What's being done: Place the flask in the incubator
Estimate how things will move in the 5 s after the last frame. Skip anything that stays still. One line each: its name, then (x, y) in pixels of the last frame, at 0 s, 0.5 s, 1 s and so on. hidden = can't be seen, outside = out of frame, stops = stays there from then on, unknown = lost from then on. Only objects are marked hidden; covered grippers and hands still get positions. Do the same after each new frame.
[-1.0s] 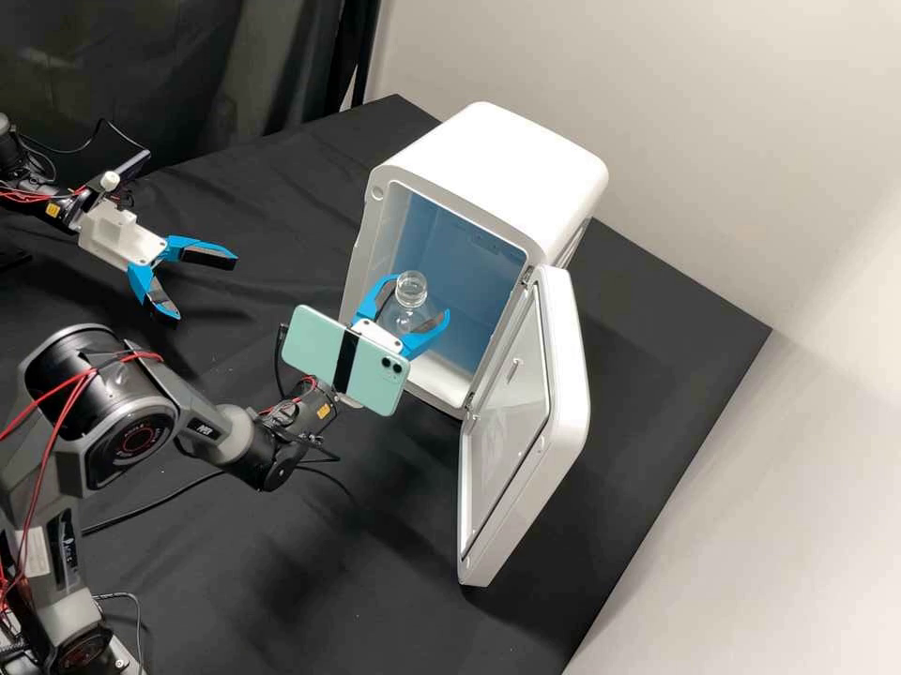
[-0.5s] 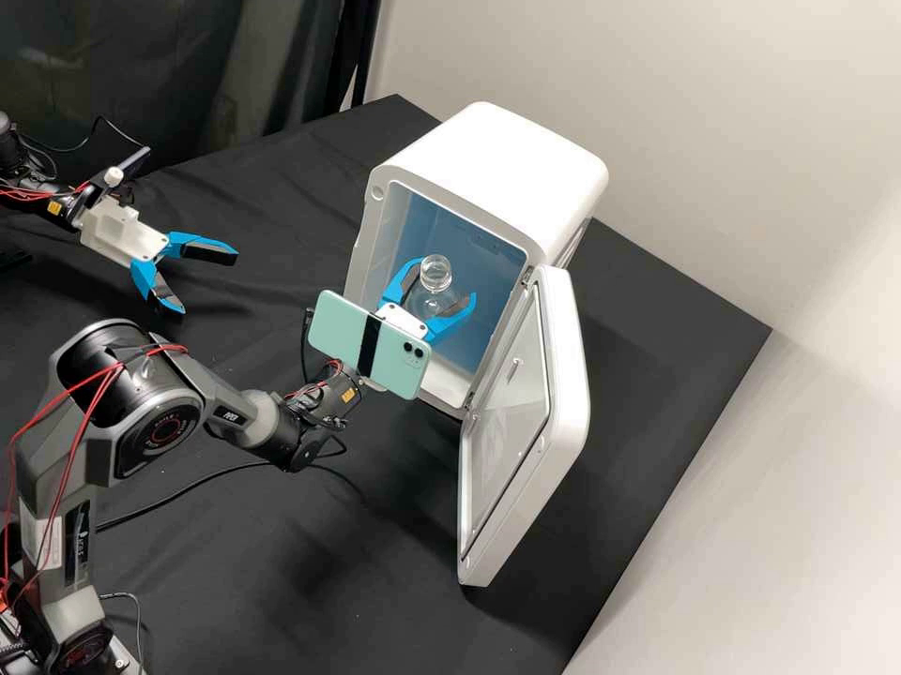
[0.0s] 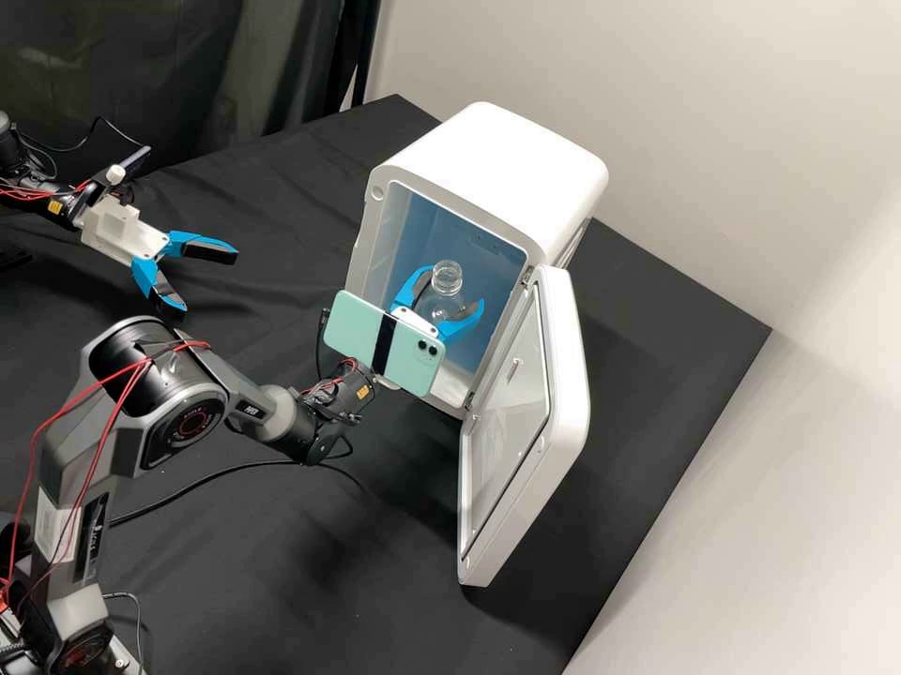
clear glass flask: (442, 301) (450, 287) (458, 274) (457, 265) (440, 275) (424, 299) (418, 319) (429, 331) stops
robot's right gripper: (457, 321) (470, 302) (473, 289) (451, 298) (430, 338) (442, 356) (452, 355) (442, 352) (442, 351) (439, 356) (437, 362)

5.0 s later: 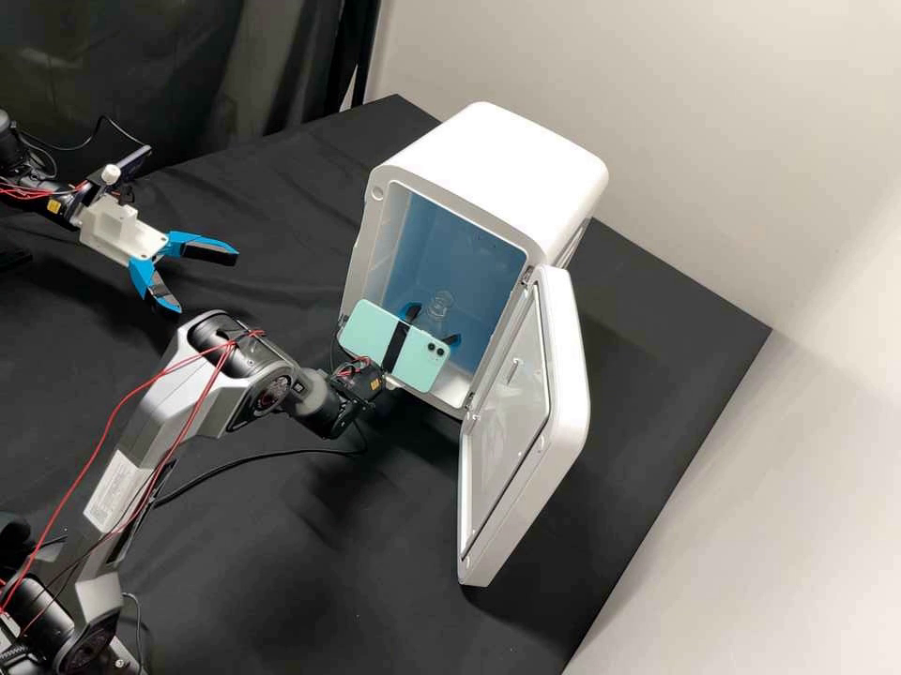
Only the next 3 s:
robot's right gripper: (442, 351) (442, 351) (439, 356) (437, 362) (436, 362) (426, 366) (416, 375)

